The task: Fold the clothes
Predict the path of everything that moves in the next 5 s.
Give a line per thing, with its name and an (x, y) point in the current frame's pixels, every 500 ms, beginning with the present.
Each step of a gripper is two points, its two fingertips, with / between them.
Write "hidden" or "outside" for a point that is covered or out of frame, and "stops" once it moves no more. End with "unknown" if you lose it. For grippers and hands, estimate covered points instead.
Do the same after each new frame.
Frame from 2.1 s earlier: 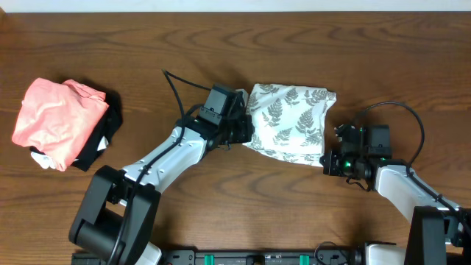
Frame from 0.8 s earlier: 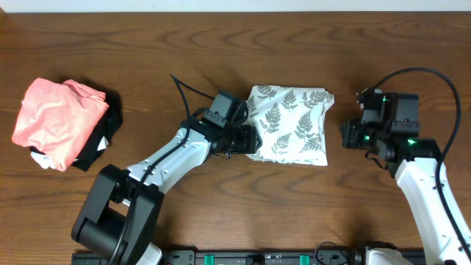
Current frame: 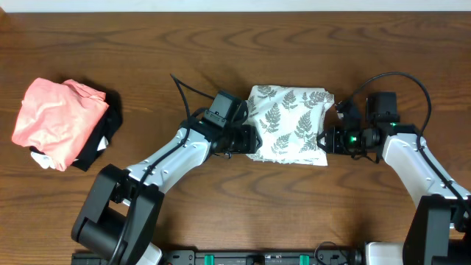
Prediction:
white fern-print cloth: (288, 124) (289, 126) (290, 127) (293, 130) (299, 135) (299, 135) (301, 136) (305, 139) (305, 139) (305, 139) (311, 142)
robot's left gripper: (248, 143)/(261, 143) (248, 143)/(261, 143) (248, 143)/(261, 143) (246, 148)/(260, 147) (247, 149)/(258, 149) (243, 118)/(248, 120) (267, 129)/(269, 129) (273, 151)/(276, 152) (250, 128)/(265, 133) (257, 135)/(277, 137) (280, 144)/(297, 145)
robot's right gripper: (314, 141)/(323, 142) (308, 133)/(317, 134) (309, 142)/(314, 142) (328, 155)/(328, 155) (334, 156)/(337, 157) (346, 105)/(347, 105) (312, 127)/(312, 127) (320, 140)/(320, 140) stops

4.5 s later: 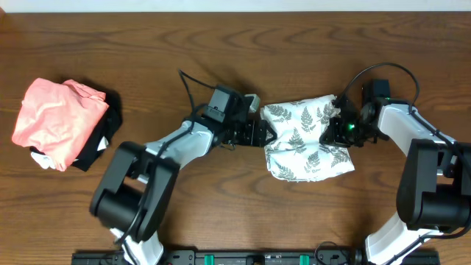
white fern-print cloth: (305, 139) (311, 142) (316, 144) (297, 127) (235, 93) (177, 94) (118, 95) (60, 96) (56, 110) (54, 117) (56, 120)
robot's left gripper: (257, 135)/(277, 137) (280, 144)/(297, 145) (295, 155)/(296, 155) (283, 127)/(284, 127) (218, 92)/(219, 92) (119, 72)/(120, 71) (51, 62)/(53, 61) (49, 99)/(50, 98) (49, 130)/(53, 123) (37, 156)/(53, 123) (40, 180)/(52, 143)
robot's right gripper: (321, 141)/(321, 141) (321, 141)/(321, 141) (322, 141)/(322, 141) (333, 126)/(333, 126) (353, 113)/(353, 113) (354, 114)/(354, 114) (354, 116)/(354, 116) (355, 117)/(355, 117) stops

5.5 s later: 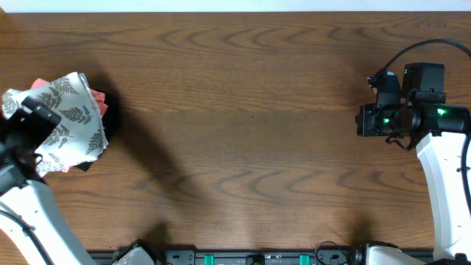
robot's left gripper: (11, 136)/(44, 104) (17, 117)/(61, 103) (3, 114)/(42, 107) (12, 117)/(49, 113) (10, 106)/(50, 98) (58, 68)/(104, 58) (103, 90)/(143, 82) (114, 145)/(159, 148) (118, 153)/(162, 156) stops
robot's right gripper: (356, 119)/(356, 119) (356, 120)/(356, 120) (356, 121)/(356, 121) (355, 125)/(355, 125) (338, 123)/(373, 124) (338, 105)/(374, 104) (349, 108)/(389, 108) (371, 147)/(419, 150) (360, 178)/(404, 183) (364, 167)/(410, 172) (358, 151)/(403, 150)

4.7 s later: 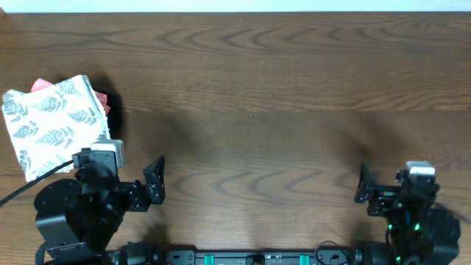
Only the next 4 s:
robot's left gripper: (118, 153)/(162, 156) (118, 154)/(162, 156) (118, 154)/(162, 156) (118, 154)/(162, 156) (117, 156)/(162, 158) (124, 151)/(166, 153) (117, 147)/(158, 144) (122, 150)/(161, 147) (122, 150)/(161, 147)
robot's right gripper: (362, 163)/(408, 166) (355, 143)/(400, 142) (348, 148)/(390, 146) stops

